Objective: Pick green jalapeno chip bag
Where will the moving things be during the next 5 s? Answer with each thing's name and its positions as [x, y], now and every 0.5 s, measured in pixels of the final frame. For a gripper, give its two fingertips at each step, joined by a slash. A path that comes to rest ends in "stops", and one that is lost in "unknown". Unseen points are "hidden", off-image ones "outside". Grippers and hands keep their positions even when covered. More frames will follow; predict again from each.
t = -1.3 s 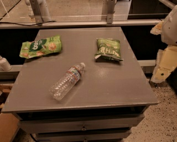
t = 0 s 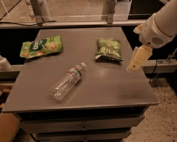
green jalapeno chip bag: [109, 50] [109, 50] [109, 50] [109, 50] [109, 50] [108, 49] [108, 48] [106, 46] [106, 42] [106, 36] [106, 30]
beige robot gripper: [130, 72]/[127, 69] [122, 70]/[120, 68] [117, 69]/[115, 67] [111, 66]/[109, 64] [105, 63]/[104, 60] [104, 58]/[103, 55] [103, 56]/[103, 54] [102, 53]/[102, 50] [103, 47]/[102, 44] [103, 40]/[103, 37] [104, 33]/[103, 30]

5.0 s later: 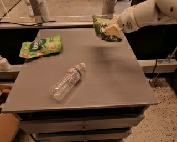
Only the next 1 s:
green jalapeno chip bag: [106, 30] [106, 29] [106, 26]
beige robot gripper: [104, 33]/[103, 30] [104, 32]/[103, 29] [104, 29]/[103, 26]

